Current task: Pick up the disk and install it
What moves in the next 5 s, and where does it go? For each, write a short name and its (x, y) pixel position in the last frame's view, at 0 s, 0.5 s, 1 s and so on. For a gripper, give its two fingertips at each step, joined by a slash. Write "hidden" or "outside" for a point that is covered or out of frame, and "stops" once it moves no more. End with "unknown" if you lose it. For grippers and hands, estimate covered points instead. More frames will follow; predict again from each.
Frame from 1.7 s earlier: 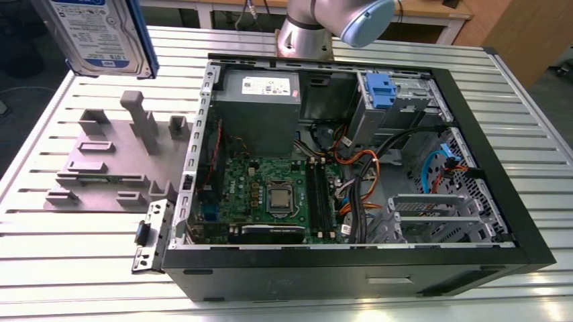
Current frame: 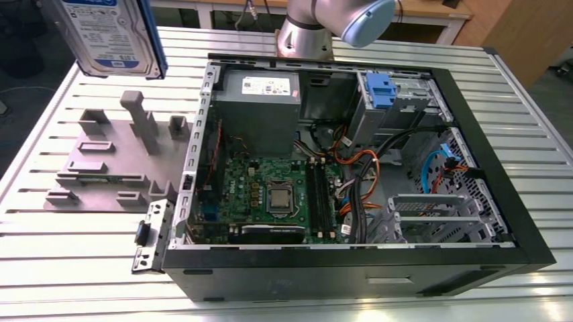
hard disk in blue caddy: (108, 26) (110, 26) (113, 27) (115, 27) (114, 29) (114, 30) (114, 30) (115, 32) (116, 33) stops
gripper: outside outside outside outside outside outside outside outside/(64, 1) outside/(68, 2) outside/(67, 3) outside/(65, 6)

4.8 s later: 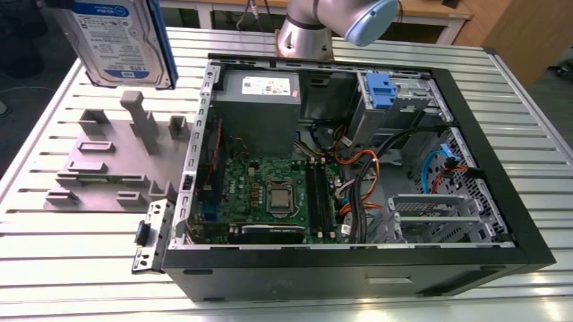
hard disk in blue caddy: (118, 35) (119, 36) (119, 36) (120, 37) (121, 38) (125, 38) (129, 38) (132, 38) (135, 39) stops
gripper: outside/(66, 5) outside/(64, 7) outside/(64, 8) outside/(65, 8) outside/(69, 8) outside/(74, 9) outside/(79, 9) outside/(83, 9) stops

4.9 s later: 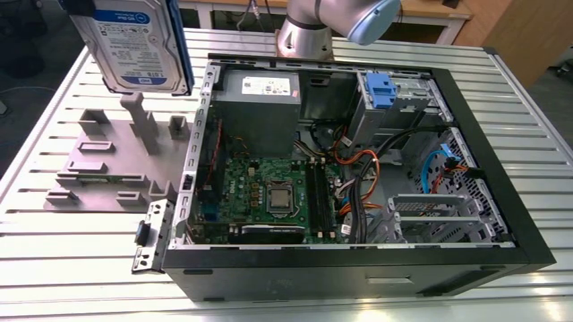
hard disk in blue caddy: (135, 42) (134, 44) (134, 46) (137, 47) (142, 48) (147, 48) (150, 48) (153, 48) (156, 48) stops
gripper: outside/(86, 12) (93, 1)/(84, 15) (92, 3)/(83, 18) (95, 4)/(86, 19) (103, 5)/(94, 20) (110, 6)/(102, 20) (116, 6)/(108, 21) (117, 6)/(110, 21) (119, 6)/(111, 21) stops

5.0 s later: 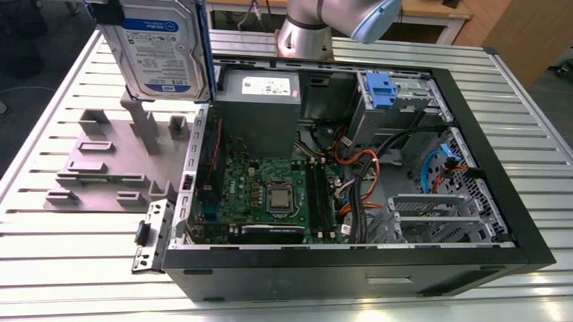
hard disk in blue caddy: (159, 48) (161, 48) (163, 48) (165, 48) (166, 48) (167, 49) (167, 50) (169, 52) (176, 53) (185, 54) (192, 54)
gripper: (122, 7)/(115, 21) (124, 7)/(116, 21) (126, 7)/(118, 21) (128, 7)/(121, 21) (129, 7)/(122, 21) (129, 7)/(122, 21) (129, 9)/(121, 23) (130, 11)/(122, 26) (141, 12)/(134, 27) (149, 13)/(143, 27) (157, 14)/(151, 28)

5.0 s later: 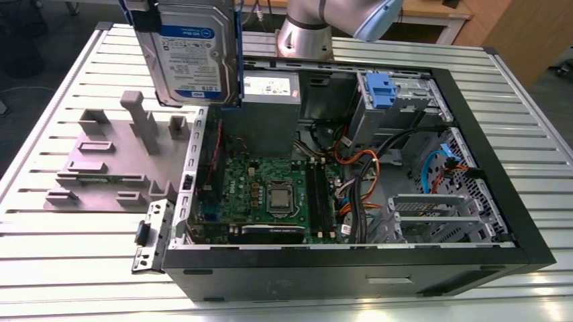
hard disk in blue caddy: (192, 54) (194, 54) (196, 54) (197, 54) (198, 54) (200, 54) (204, 54) (209, 54) (214, 54) (220, 54) (223, 54)
gripper: (157, 14)/(151, 28) (161, 14)/(155, 28) (161, 14)/(155, 28) (162, 14)/(156, 28) (163, 14)/(158, 28) (165, 14)/(160, 28) (169, 14)/(164, 29) (175, 15)/(170, 29) (182, 15)/(177, 29) (188, 16)/(184, 30) (191, 16)/(187, 30)

